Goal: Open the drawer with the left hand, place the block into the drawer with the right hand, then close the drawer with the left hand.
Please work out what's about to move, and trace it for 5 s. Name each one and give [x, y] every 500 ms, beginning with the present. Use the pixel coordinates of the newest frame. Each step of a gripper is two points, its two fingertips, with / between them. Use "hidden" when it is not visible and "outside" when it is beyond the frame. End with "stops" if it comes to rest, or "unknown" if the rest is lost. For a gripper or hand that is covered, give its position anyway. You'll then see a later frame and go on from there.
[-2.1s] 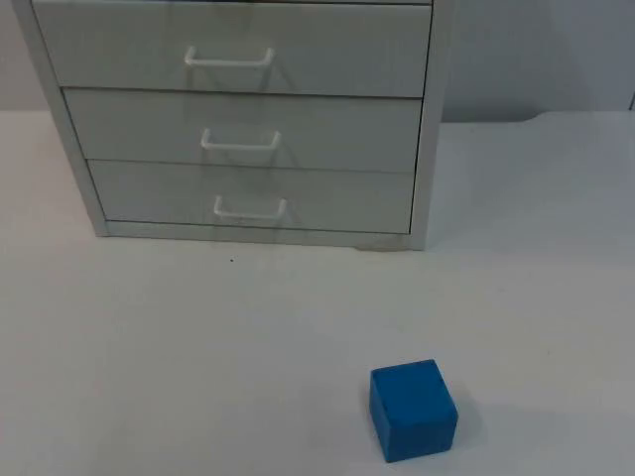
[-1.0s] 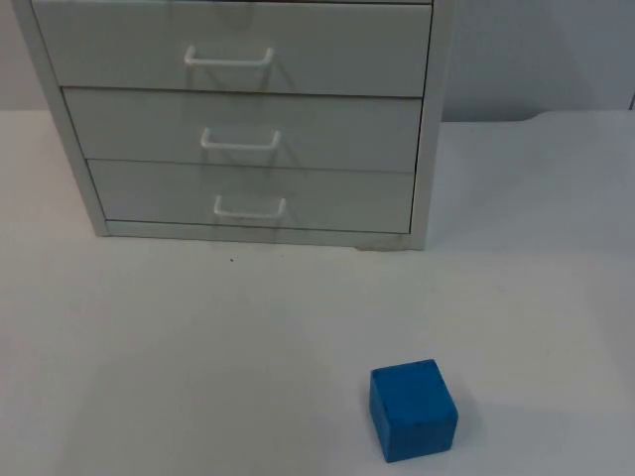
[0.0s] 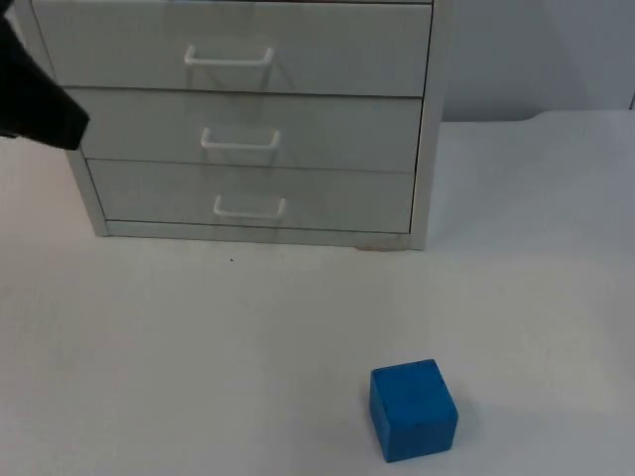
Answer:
gray drawer with white handle: [250, 194] [250, 194] [250, 194] [250, 194] [250, 194] [250, 195] [249, 198] [246, 206] [236, 233] [231, 253] [229, 258]
robot's left gripper: [20, 118]/[67, 126] [202, 156]/[219, 216] [236, 200]/[229, 260] [238, 193]/[230, 248] [257, 207]/[251, 248] [255, 216]/[250, 254] [244, 231]/[243, 236] [238, 237]/[238, 241] [218, 304]/[217, 310] [210, 367]/[209, 373] [208, 370]/[205, 382]

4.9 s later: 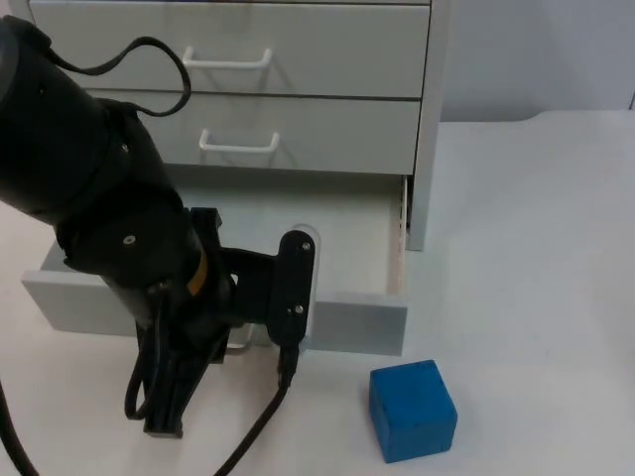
robot's left gripper: [207, 371]/[206, 377] [192, 368]/[183, 442] [152, 356]/[144, 434] [161, 243]/[185, 320] [17, 126]/[85, 174] outside outside outside outside outside outside
robot's right gripper: outside outside outside outside outside outside outside outside [509, 402]/[631, 370] [371, 386]/[482, 361] [375, 437]/[480, 406]

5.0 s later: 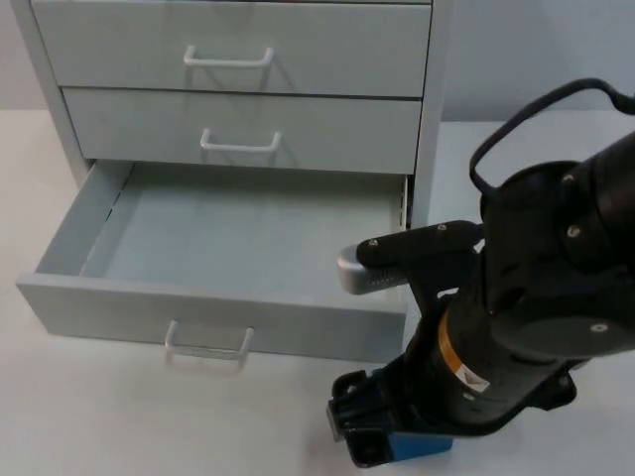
blue cube block: [413, 410] [387, 356] [367, 291] [364, 184] [338, 220] [312, 255] [297, 277] stops
robot's right gripper: [375, 437]/[480, 406] [398, 433]/[455, 415] [363, 289]/[428, 267] [354, 200]/[414, 189] [280, 250]/[332, 240] [278, 277]/[328, 267] [263, 240]/[332, 230] [236, 211]/[322, 186] [274, 286]/[353, 241] [412, 322]/[487, 283] outside

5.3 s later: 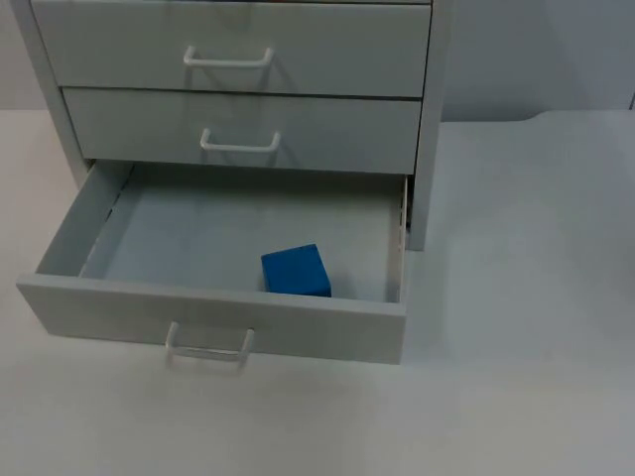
gray drawer with white handle: [227, 260] [227, 260] [227, 260] [227, 260] [227, 260] [227, 260] [227, 260] [230, 252] [244, 220] [246, 210] [249, 199]
robot's left gripper: outside outside outside [41, 228]/[41, 228] [175, 291]/[175, 291] [231, 339]/[231, 339] [241, 337]/[241, 337] [246, 318]/[246, 318] [237, 216]/[237, 217] [249, 203]/[249, 203] [231, 192]/[232, 192]

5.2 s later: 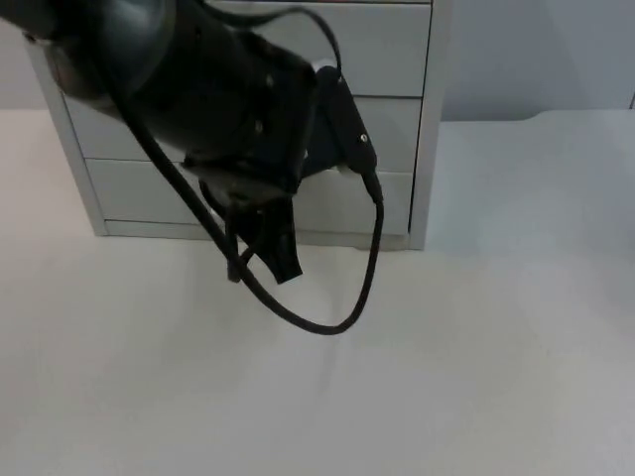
robot's left gripper: [243, 196]/[243, 196] [258, 228]/[258, 228] [158, 100]/[158, 100] outside outside stops

